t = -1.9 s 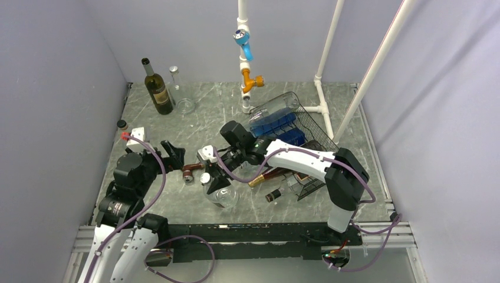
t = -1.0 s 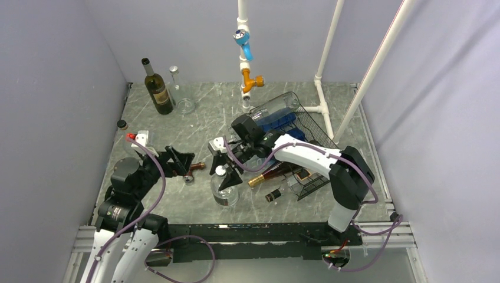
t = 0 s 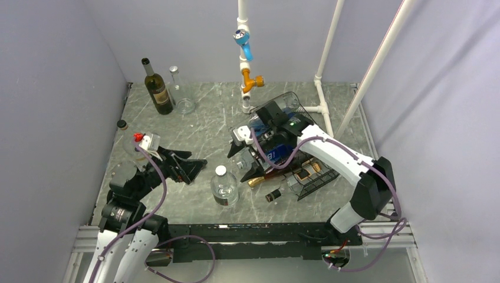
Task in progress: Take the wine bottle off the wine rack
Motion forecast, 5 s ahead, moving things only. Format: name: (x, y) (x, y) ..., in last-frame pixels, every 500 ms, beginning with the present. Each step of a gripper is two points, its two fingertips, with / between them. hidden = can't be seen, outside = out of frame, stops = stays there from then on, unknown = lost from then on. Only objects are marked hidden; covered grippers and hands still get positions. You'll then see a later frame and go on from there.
robot's left gripper: (191, 152)/(206, 159) (195, 154)/(208, 162) (198, 155)/(210, 164) (199, 156)/(210, 165) (200, 159)/(212, 167) (209, 162)/(223, 169) (216, 162)/(238, 172) (213, 163)/(237, 174) (213, 163)/(237, 174) (213, 165)/(236, 176) (214, 167)/(234, 177)
robot's right gripper: (241, 181)/(228, 158) (255, 172)/(246, 148) (267, 163)/(263, 139) (270, 159)/(267, 137) stops

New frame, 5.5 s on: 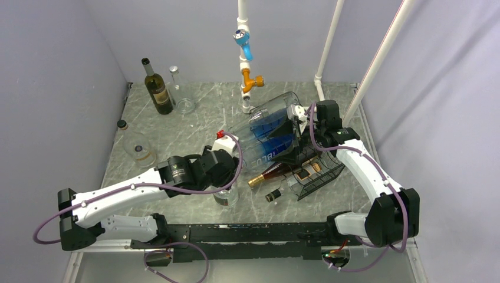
clear bottle with white cap and dark label: (224, 188) (224, 188) (224, 188) (217, 183) (209, 175) (203, 166) (201, 154) (199, 138) (199, 120) (202, 108) (205, 98)
robot's left gripper: (216, 169)/(232, 176) (217, 171)/(230, 177) (219, 173)/(228, 176) (214, 169)/(223, 174) (203, 159)/(212, 162) (196, 150)/(205, 154) (195, 139)/(204, 142) (194, 122)/(202, 125) (197, 104)/(205, 107) (199, 89)/(206, 91) (202, 84)/(210, 86)

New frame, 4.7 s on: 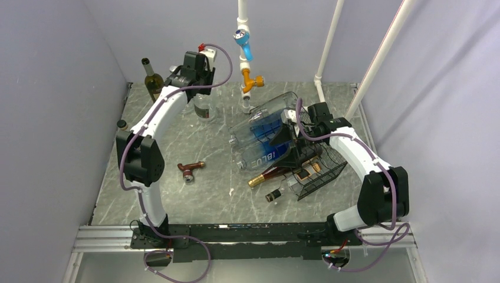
robot's left gripper: (201, 85)/(209, 87) (203, 82)/(210, 84) (203, 78)/(210, 80) (198, 69)/(209, 71) (191, 58)/(208, 62) (184, 71)/(208, 76) (190, 106)/(211, 114) (201, 130)/(217, 137) (203, 132)/(218, 141) (206, 141)/(219, 149) (202, 148)/(216, 153)
robot's right gripper: (272, 164)/(269, 145) (272, 167)/(269, 147) (273, 168)/(269, 149) (273, 168)/(269, 148) (273, 168)/(269, 148) (275, 170)/(270, 150) (278, 170)/(274, 148) (286, 163)/(286, 140) (292, 160)/(295, 139) (304, 154)/(310, 134) (305, 154)/(312, 133)

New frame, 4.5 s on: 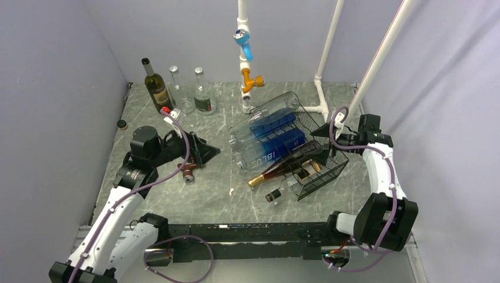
robot's left gripper: (206, 141)/(219, 149) (202, 148)/(216, 153) (204, 149)/(217, 150) (206, 148)/(218, 148) (212, 150)/(222, 147) (206, 153)/(219, 151) (197, 163)/(212, 160) (194, 167)/(209, 164) stops
robot's right gripper: (304, 154)/(310, 134) (305, 153)/(312, 132) (290, 150)/(294, 127) (277, 142)/(279, 115) (267, 148)/(261, 123) (248, 146)/(238, 123) (241, 138)/(232, 117) (240, 134)/(234, 119) (240, 135)/(235, 123) (240, 131)/(236, 125) (241, 130)/(238, 123)

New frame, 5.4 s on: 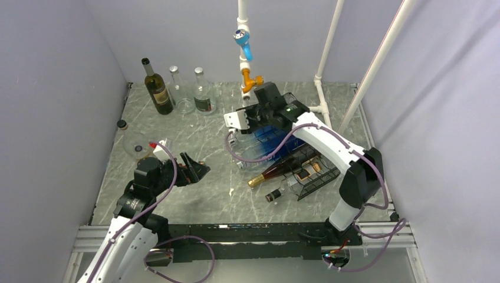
clear unlabelled glass wine bottle: (273, 107) (280, 101) (286, 95) (292, 97) (293, 102) (291, 107) (287, 110) (272, 118) (248, 138) (227, 161) (221, 176)
robot's left gripper: (193, 171)/(208, 168) (193, 171)/(209, 168) (194, 171)/(210, 168) (195, 170)/(210, 168) (195, 169)/(210, 167) (195, 168)/(210, 166) (195, 167)/(210, 166) (194, 165)/(210, 164) (187, 165)/(204, 163) (174, 167)/(192, 164) (166, 170)/(185, 165)
robot's right gripper: (246, 123)/(245, 115) (263, 104)/(263, 95) (272, 91)/(275, 83) (277, 88)/(280, 80) (277, 94)/(280, 87) (276, 97)/(278, 89) (273, 97)/(274, 90) (257, 106)/(257, 98) (229, 129)/(228, 120) (205, 161)/(202, 153) (195, 178)/(192, 171)

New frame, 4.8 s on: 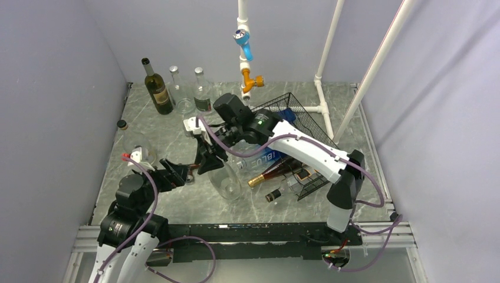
clear unlabelled glass wine bottle: (221, 174) (222, 181) (225, 186) (231, 185) (235, 185) stops
robot's left gripper: (169, 170)/(188, 165) (165, 172)/(184, 166) (166, 172)/(184, 166) (171, 171)/(189, 166) (179, 169)/(196, 167) (186, 167)/(202, 167) (193, 165)/(207, 168) (197, 163)/(210, 169) (206, 157)/(217, 172) (225, 160)/(233, 184) (229, 155)/(238, 179)
robot's right gripper: (198, 173)/(195, 165) (196, 183)/(193, 176) (200, 187)/(197, 180) (212, 195)/(205, 183) (222, 198)/(209, 178) (229, 188)/(216, 165) (238, 172)/(226, 148) (259, 169)/(250, 145) (264, 166)/(258, 144) stops

